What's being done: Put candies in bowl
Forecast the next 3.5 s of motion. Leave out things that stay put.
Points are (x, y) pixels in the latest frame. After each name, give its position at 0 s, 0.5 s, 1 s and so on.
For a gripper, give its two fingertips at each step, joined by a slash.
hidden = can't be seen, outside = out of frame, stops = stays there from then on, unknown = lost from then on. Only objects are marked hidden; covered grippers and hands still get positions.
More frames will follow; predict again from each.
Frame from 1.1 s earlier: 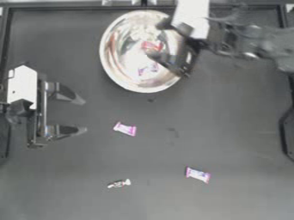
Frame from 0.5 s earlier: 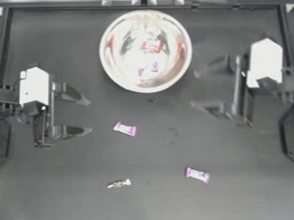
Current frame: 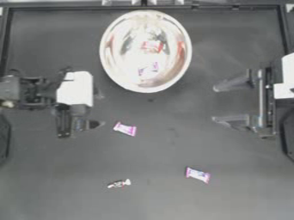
pink and white wrapped candy: (125, 129) (125, 129) (125, 129) (125, 129) (125, 129) (126, 129) (131, 127) (136, 125)
left gripper: (104, 97)/(105, 123) (117, 102)/(117, 128) (125, 110)/(121, 137) (128, 115)/(122, 140) (130, 118)/(124, 142) (129, 123)/(126, 135) (132, 121)/(130, 132) (136, 120)/(134, 129)

